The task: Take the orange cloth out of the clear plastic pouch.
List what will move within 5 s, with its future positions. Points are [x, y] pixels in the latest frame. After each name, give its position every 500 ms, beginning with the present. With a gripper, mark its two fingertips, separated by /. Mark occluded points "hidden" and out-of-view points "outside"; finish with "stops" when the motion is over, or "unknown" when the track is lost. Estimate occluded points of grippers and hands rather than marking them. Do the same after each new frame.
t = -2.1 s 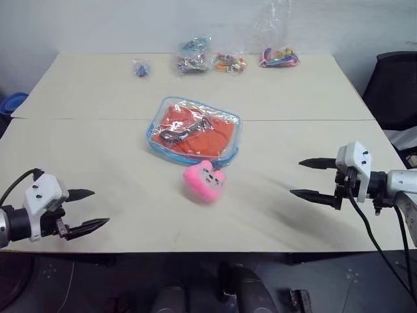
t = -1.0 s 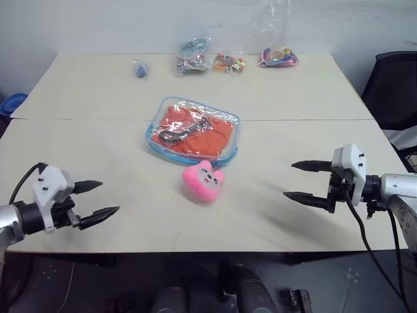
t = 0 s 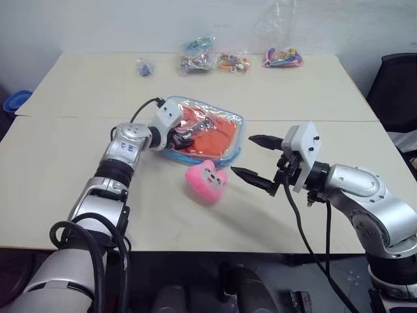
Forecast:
clear plastic pouch with blue trim: [194, 132] [194, 132] [194, 132] [194, 132] [194, 132] [194, 132] [193, 131] [190, 132] [182, 144] [167, 168] [168, 167]
orange cloth: [195, 132] [195, 132] [195, 132] [195, 132] [195, 132] [195, 132] [194, 132] [191, 133] [182, 144] [166, 168] [168, 167]
pink plush bunny charm: [204, 182] [204, 182] [204, 182] [204, 182] [204, 182] [204, 182] [204, 182] [202, 183] [203, 194] [210, 218] [211, 218]
black strap in clear wrapper: [188, 131] [159, 117] [81, 141] [44, 169] [47, 177] [50, 179] [49, 179] [48, 180] [48, 180] [51, 179] [53, 179]
left gripper: [184, 128]/[194, 141] [157, 119]/[160, 123] [79, 146]/[80, 148] [53, 164]/[60, 174] [74, 156]/[91, 177] [124, 143]/[133, 171] [152, 132]/[151, 152] [154, 142]/[153, 148] [143, 158]/[143, 162] [126, 191]/[126, 195] [141, 184]/[141, 199]
right gripper: [248, 138]/[231, 168] [244, 146]/[229, 177] [234, 152]/[225, 186] [231, 156]/[224, 190] [234, 161]/[226, 193] [235, 163]/[225, 194] [241, 161]/[229, 192] [247, 162]/[233, 193] [247, 168]/[238, 202] [245, 181]/[244, 218] [245, 182]/[244, 219]

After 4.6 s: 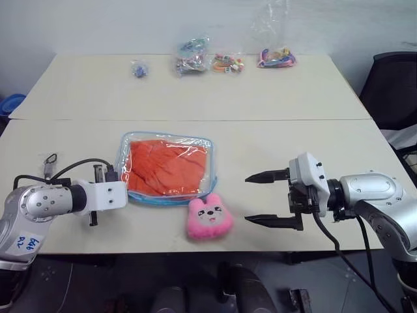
clear plastic pouch with blue trim: [167, 168] [169, 167] [170, 166] [168, 166] [165, 166] [162, 165] [161, 164] [171, 163] [189, 164] [196, 166] [196, 168]
orange cloth: [166, 168] [168, 167] [170, 166] [168, 166] [165, 166] [163, 165] [162, 164] [170, 163] [188, 164] [194, 168] [195, 168]
pink plush bunny charm: [210, 218] [212, 218] [213, 218] [213, 219] [201, 219] [196, 217] [195, 215] [179, 214] [137, 206] [117, 196] [127, 197]
left gripper: [126, 191]/[126, 195] [145, 182]/[145, 200] [170, 181]/[169, 209] [206, 206]/[204, 227] [190, 212]/[191, 221] [183, 212]/[185, 217] [182, 210]/[184, 216] [167, 209]/[168, 214] [123, 199]/[124, 204] [104, 189]/[105, 197] [90, 173]/[100, 187]
right gripper: [244, 180]/[244, 218] [245, 182]/[244, 219] [247, 185]/[245, 221] [250, 188]/[246, 225] [238, 177]/[234, 212] [219, 175]/[217, 201] [204, 179]/[205, 192] [212, 184]/[214, 187] [233, 187]/[235, 190] [240, 189]/[243, 198] [244, 174]/[243, 201]

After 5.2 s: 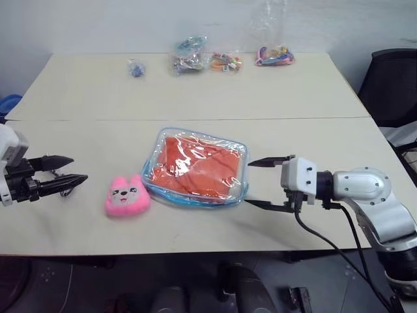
clear plastic pouch with blue trim: [196, 168] [196, 168] [199, 166] [208, 163] [217, 160] [220, 158] [220, 158] [221, 156] stops
orange cloth: [195, 168] [194, 167] [197, 166] [207, 163] [216, 160] [220, 159] [220, 158] [220, 156] [220, 154] [220, 153] [234, 157]
pink plush bunny charm: [127, 197] [124, 198] [124, 199] [138, 197] [152, 195] [158, 194] [159, 194] [161, 193] [164, 192] stops
left gripper: [74, 160]/[89, 177] [165, 178]/[159, 203] [172, 174]/[167, 190] [185, 171]/[183, 182] [199, 168]/[200, 174] [204, 167]/[206, 171] stops
right gripper: [247, 164]/[244, 200] [246, 171]/[238, 206] [245, 176]/[238, 212] [239, 176]/[234, 199] [233, 176]/[231, 187] [229, 175]/[226, 186] [226, 174]/[222, 188] [222, 171]/[218, 185] [218, 166]/[214, 180] [217, 169]/[215, 175] [236, 158]/[237, 163]

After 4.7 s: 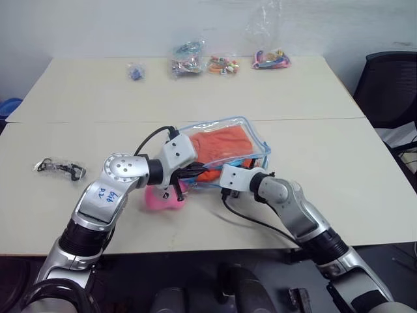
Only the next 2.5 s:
clear plastic pouch with blue trim: [220, 153] [223, 152] [225, 151] [227, 154] [233, 161] [237, 162]
orange cloth: [220, 153] [244, 160] [268, 167] [322, 133] [339, 167] [339, 167]
left gripper: [206, 165]/[208, 170] [202, 169]/[204, 172] [199, 172]/[201, 175] [201, 172]/[203, 176] [207, 171]/[209, 179] [205, 159]/[214, 186]
right gripper: [217, 170]/[216, 173] [249, 151]/[250, 155] [281, 131]/[284, 137] [343, 128]/[342, 131] [346, 183]/[340, 190] [365, 178]/[343, 203]

